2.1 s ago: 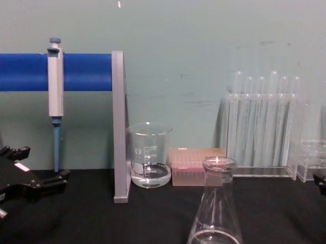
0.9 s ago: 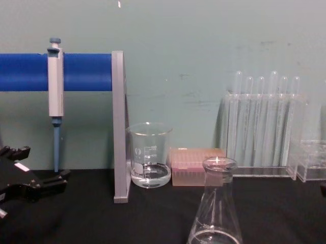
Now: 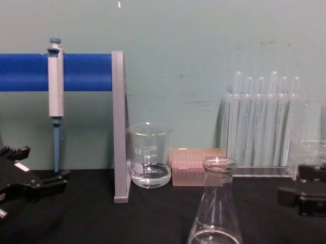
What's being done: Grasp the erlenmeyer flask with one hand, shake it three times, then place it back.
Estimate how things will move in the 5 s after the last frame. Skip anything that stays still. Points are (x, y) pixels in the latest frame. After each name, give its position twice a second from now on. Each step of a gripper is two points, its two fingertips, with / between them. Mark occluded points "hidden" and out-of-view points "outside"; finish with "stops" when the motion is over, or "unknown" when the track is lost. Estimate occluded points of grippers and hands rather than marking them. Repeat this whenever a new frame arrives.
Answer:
glass erlenmeyer flask: (216, 218) (216, 218) (216, 218) (216, 218) (216, 218) (216, 218) (216, 218) (216, 217) (216, 217) (216, 217) (225, 181)
robot's right gripper: (279, 193)/(299, 170) (242, 197)/(259, 172) (220, 190)/(238, 167) (207, 187)/(225, 165) (202, 189)/(220, 167) (202, 188)/(221, 167) (202, 188)/(221, 167) (203, 186)/(218, 169) (207, 182)/(215, 172) (207, 182)/(215, 172) (216, 140)/(227, 133)

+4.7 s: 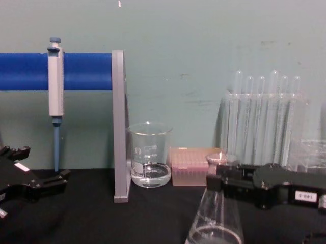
glass erlenmeyer flask: (216, 214) (231, 159) (264, 127) (235, 136) (207, 144) (187, 150) (206, 144) (274, 137) (317, 139) (287, 148) (224, 159)
robot's right gripper: (208, 178)/(217, 169) (226, 120)/(238, 114) (258, 90)/(275, 85) (268, 90)/(286, 85) (219, 100)/(235, 92) (170, 112)/(184, 102) (193, 103)/(207, 95) (270, 98)/(288, 94) (325, 102)/outside (284, 112)/(302, 107) (212, 120)/(226, 112)

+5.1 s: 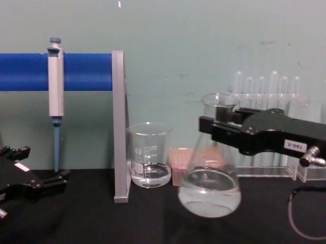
glass erlenmeyer flask: (212, 160) (201, 164) (249, 152) (286, 153) (284, 154) (240, 158) (216, 164) (211, 175) (214, 196) (213, 203) (211, 208)
robot's right gripper: (203, 120)/(218, 112) (190, 123)/(204, 114) (243, 114)/(257, 107) (291, 116)/(307, 110) (277, 118)/(292, 112) (233, 119)/(247, 113) (207, 125)/(220, 117) (203, 134)/(215, 127) (204, 158)/(215, 149) (201, 167)/(213, 158) (200, 171)/(211, 162)

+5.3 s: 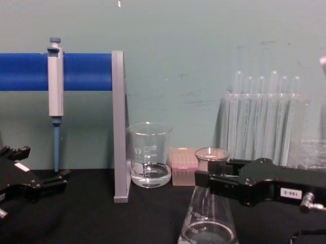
robot's right gripper: (198, 174)/(209, 164) (197, 179)/(208, 169) (197, 182)/(208, 173) (197, 183)/(208, 173) (197, 184)/(208, 174) (192, 190)/(214, 170) (191, 190)/(215, 169) (201, 196)/(223, 175) (227, 233)/(244, 205) (269, 210)/(291, 189) (271, 148)/(305, 136)

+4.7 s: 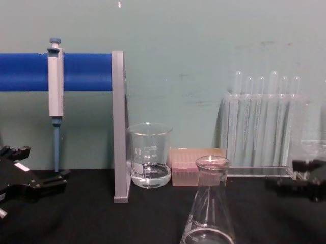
robot's right gripper: (268, 182)/(294, 165) (273, 140)/(309, 131) (277, 168)/(316, 164) (273, 174)/(311, 170) stops

